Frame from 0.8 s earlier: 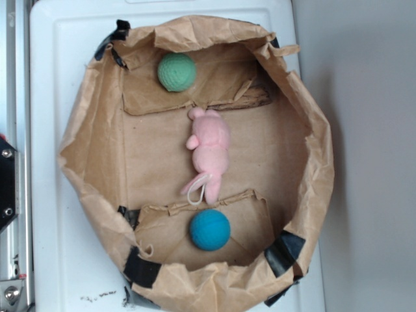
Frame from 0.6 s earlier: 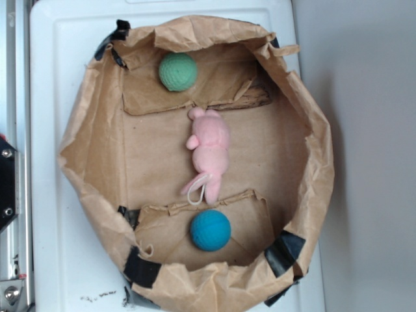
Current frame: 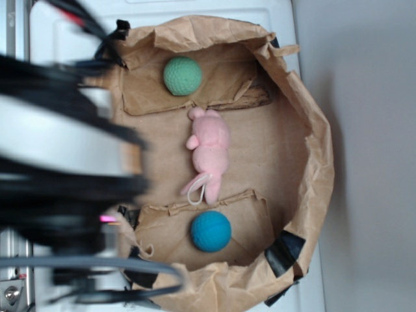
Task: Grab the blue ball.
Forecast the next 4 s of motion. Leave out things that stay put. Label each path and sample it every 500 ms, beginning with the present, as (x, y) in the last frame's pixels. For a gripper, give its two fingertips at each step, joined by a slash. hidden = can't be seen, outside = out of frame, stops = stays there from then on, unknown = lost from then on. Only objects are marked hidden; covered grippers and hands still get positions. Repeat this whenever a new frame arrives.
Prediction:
blue ball: (211, 231) (211, 231) (211, 231) (211, 231) (211, 231) (211, 231) (213, 233) (226, 232) (241, 215)
black robot gripper: (81, 172)/(81, 111) (223, 161)/(225, 93) (219, 171)/(232, 106) (212, 170)/(232, 109) (202, 161)/(228, 107) (187, 205)/(213, 152) (192, 232)/(217, 184) (231, 236)/(254, 193) (268, 213)/(291, 169)

